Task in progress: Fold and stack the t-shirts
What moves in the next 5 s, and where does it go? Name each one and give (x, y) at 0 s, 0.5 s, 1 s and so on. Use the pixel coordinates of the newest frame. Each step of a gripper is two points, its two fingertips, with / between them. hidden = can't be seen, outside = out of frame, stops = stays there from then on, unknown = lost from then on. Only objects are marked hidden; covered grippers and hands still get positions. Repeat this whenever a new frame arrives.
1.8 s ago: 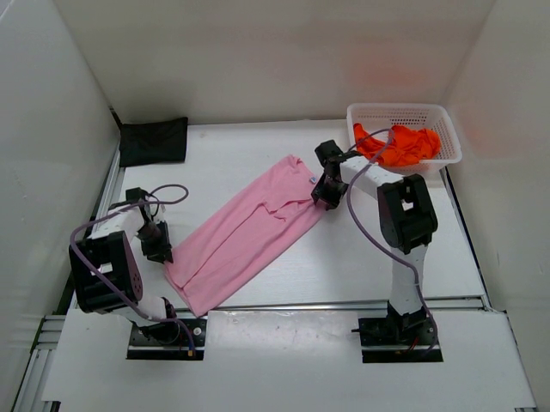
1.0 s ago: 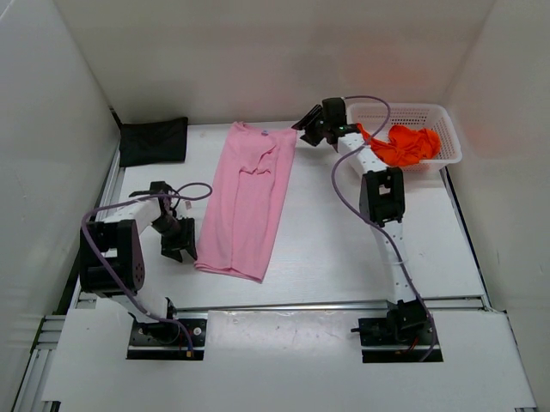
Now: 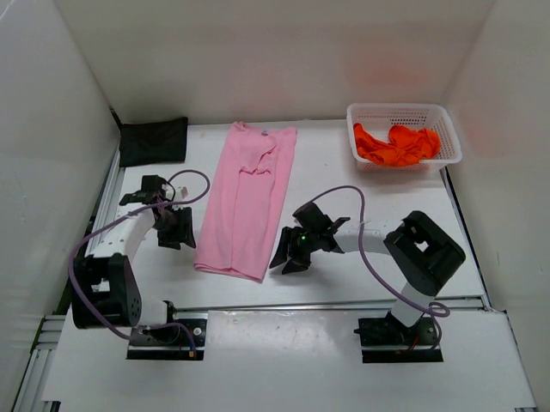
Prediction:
pink t-shirt: (247, 201) (247, 201) (252, 207) (264, 221) stops
robot's left gripper: (181, 247)/(195, 245) (175, 240)/(190, 239) (178, 253)/(193, 254) (205, 266)/(218, 273) (221, 217)/(239, 230) (214, 274)/(227, 279) (209, 270)/(226, 273) (215, 280)/(229, 284) (214, 294)/(225, 296) (214, 293)/(228, 295) (218, 292)/(231, 292)
robot's right gripper: (271, 265)/(282, 270) (259, 267)/(265, 271) (273, 273)/(273, 273) (299, 286)/(307, 289) (307, 288)/(316, 290) (309, 290)/(318, 292) (308, 287)/(317, 289) (302, 290)/(312, 293) (299, 288)/(309, 292) (296, 293)/(306, 297) (295, 295)/(305, 298)

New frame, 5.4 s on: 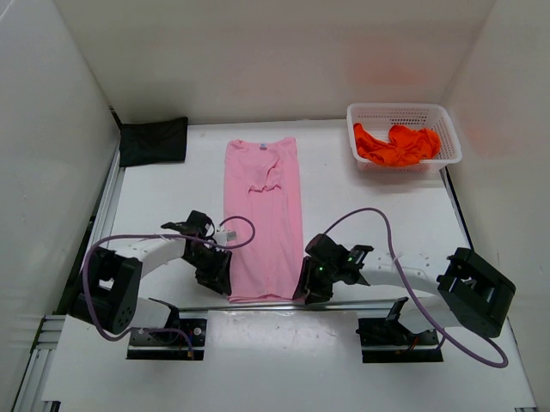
pink t-shirt: (264, 221) (264, 221) (262, 208) (261, 192) (260, 188) stops
robot's left gripper: (223, 292)/(231, 292) (228, 291)/(228, 291) (229, 265)/(229, 265) (219, 208)/(219, 208) (223, 191)/(223, 191) (226, 185)/(226, 185) (211, 162)/(223, 162) (197, 179)/(209, 179) (191, 185)/(204, 184) (198, 197)/(211, 196) (217, 223)/(233, 224)
robot's right gripper: (294, 297)/(304, 300) (295, 297)/(298, 298) (287, 271)/(287, 271) (292, 212)/(292, 212) (295, 198)/(295, 198) (294, 187)/(295, 187) (303, 176)/(313, 181) (261, 202)/(261, 202) (259, 192)/(259, 192) (262, 166)/(263, 166) (288, 205)/(301, 208)

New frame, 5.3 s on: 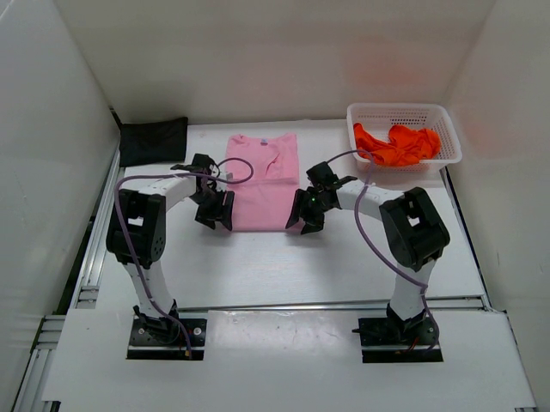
pink t-shirt: (262, 184) (262, 184) (262, 187) (262, 208) (264, 226) (263, 220) (262, 214) (260, 203) (259, 197) (259, 194) (256, 190)
robot's left gripper: (216, 228)/(232, 229) (228, 229)/(234, 229) (230, 229)/(230, 229) (221, 246)/(221, 246) (214, 268)/(214, 268) (216, 248)/(216, 248) (223, 210)/(223, 210) (225, 191)/(225, 191) (221, 180)/(226, 180) (215, 159)/(218, 159) (235, 185)/(238, 185)
robot's right gripper: (287, 226)/(301, 231) (290, 224)/(301, 230) (296, 228)/(296, 228) (295, 248)/(295, 248) (297, 279)/(297, 279) (297, 258)/(297, 258) (304, 214)/(304, 214) (300, 186)/(300, 186) (295, 170)/(302, 174) (293, 171)/(293, 171) (284, 179)/(284, 179)

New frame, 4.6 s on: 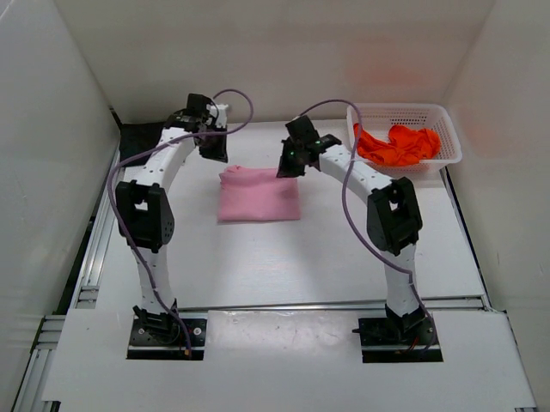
pink t-shirt: (259, 194) (256, 189) (254, 187) (254, 187) (254, 187) (255, 187) (257, 187) (237, 176) (211, 157) (194, 144) (178, 140)
robot's left gripper: (226, 161)/(227, 161) (232, 181)/(239, 182) (208, 162)/(229, 163) (188, 161)/(212, 161) (193, 164)/(215, 163) (211, 186)/(230, 184) (227, 189)/(235, 187) (227, 183)/(227, 183) (183, 147)/(183, 147) (170, 131)/(170, 131) (136, 125)/(136, 125)
robot's right gripper: (280, 175)/(280, 175) (289, 176)/(289, 176) (297, 167)/(297, 167) (309, 176)/(316, 178) (308, 170)/(319, 172) (312, 195)/(323, 197) (315, 178)/(326, 182) (322, 175)/(334, 178) (326, 179)/(338, 182) stops

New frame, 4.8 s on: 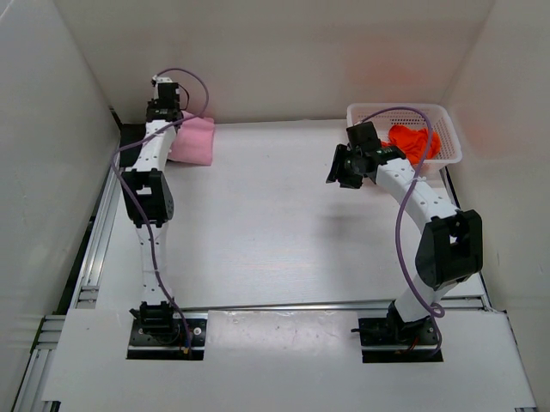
pink t-shirt: (187, 139) (169, 140) (151, 142) stops
orange t-shirt: (398, 146) (398, 146) (398, 146) (398, 146) (398, 146) (393, 120) (388, 88) (338, 191) (314, 260) (295, 290) (293, 290)
robot's left gripper: (158, 127)/(158, 127) (128, 125)/(128, 125) (107, 137)/(122, 133) (125, 121)/(147, 117) (141, 123)/(166, 120) (149, 125)/(173, 123) (140, 125)/(169, 122) (121, 131)/(153, 126) (133, 150)/(163, 147) (193, 213)/(218, 223) (220, 247)/(232, 255)
robot's right gripper: (329, 180)/(341, 184) (328, 181)/(340, 185) (326, 176)/(338, 180) (369, 112)/(386, 122) (385, 140)/(401, 152) (390, 136)/(390, 136) (416, 27)/(416, 27) (379, 35)/(379, 35) (295, 149)/(319, 154) (318, 214)/(345, 214) (325, 238)/(335, 238)

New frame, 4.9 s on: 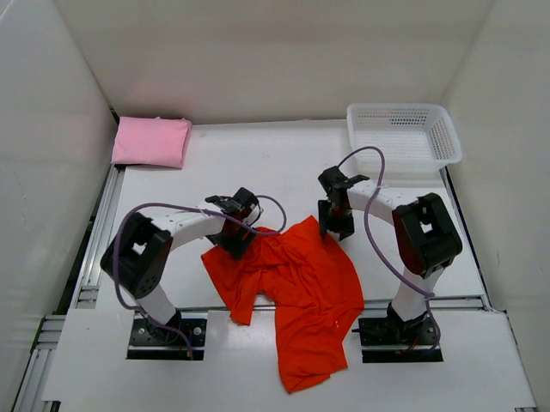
orange t-shirt: (294, 291) (288, 282) (286, 280) (285, 281) (284, 281) (284, 281) (284, 280) (280, 247) (271, 128) (271, 148) (271, 169)
robot's left gripper: (217, 244)/(234, 256) (192, 224)/(211, 231) (195, 240)/(210, 250) (193, 244)/(209, 253) (181, 261)/(197, 272) (189, 258)/(205, 268) (195, 263)/(203, 268) (193, 211)/(193, 211) (157, 112)/(157, 112) (130, 77)/(130, 77) (145, 94)/(145, 94)
robot's right gripper: (324, 239)/(339, 239) (336, 226)/(336, 226) (330, 206)/(342, 207) (326, 204)/(338, 207) (321, 197)/(334, 199) (321, 202)/(333, 205) (325, 204)/(325, 204) (325, 166)/(325, 166) (410, 67)/(410, 67) (467, 67)/(467, 67) (407, 50)/(407, 50)

